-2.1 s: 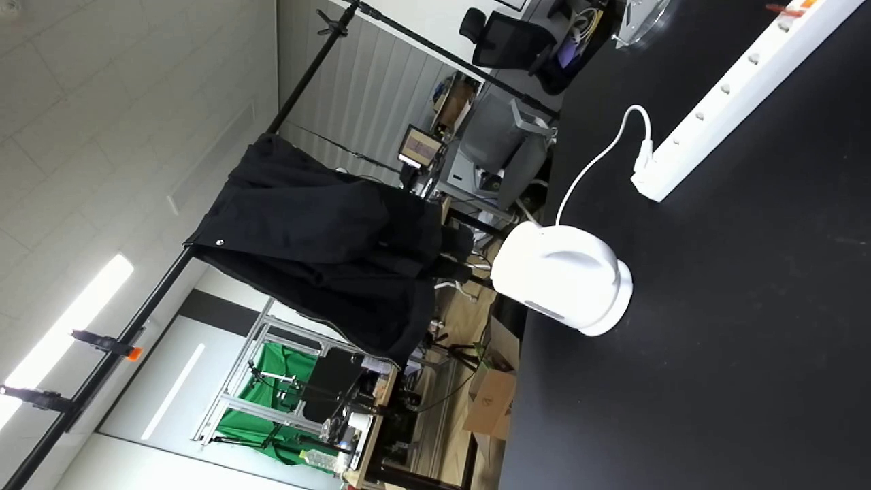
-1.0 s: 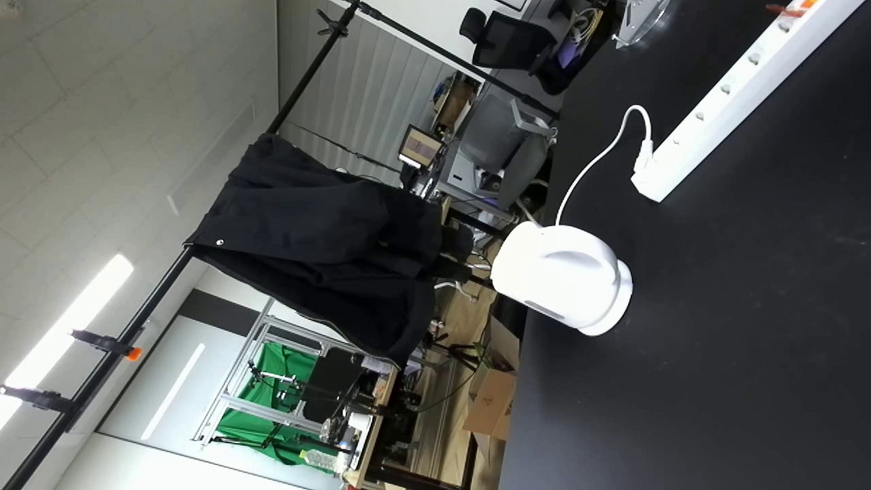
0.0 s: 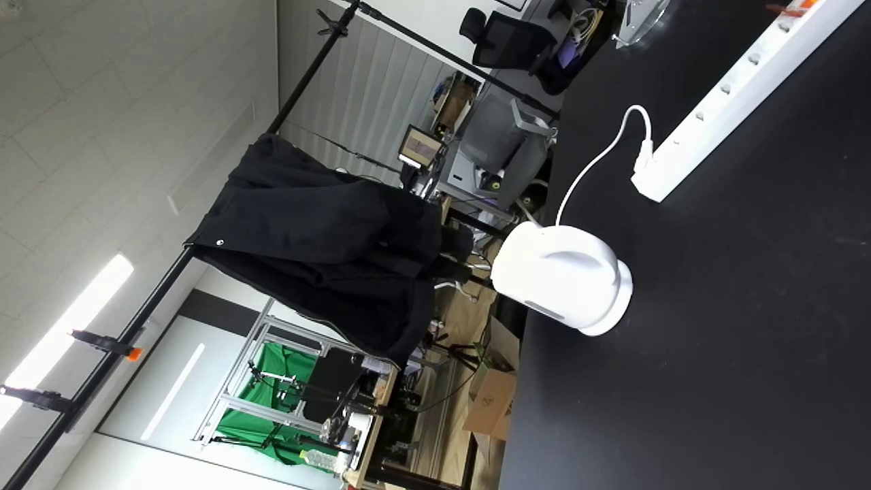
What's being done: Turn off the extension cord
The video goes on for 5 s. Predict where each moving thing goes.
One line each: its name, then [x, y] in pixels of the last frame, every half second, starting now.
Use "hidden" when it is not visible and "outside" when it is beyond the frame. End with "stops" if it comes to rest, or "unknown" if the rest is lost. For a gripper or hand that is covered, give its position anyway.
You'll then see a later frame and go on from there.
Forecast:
white power strip: [749, 88] [749, 88] [749, 88] [749, 88] [749, 88] [749, 88] [749, 88] [757, 78] [759, 76] [767, 71] [769, 69]

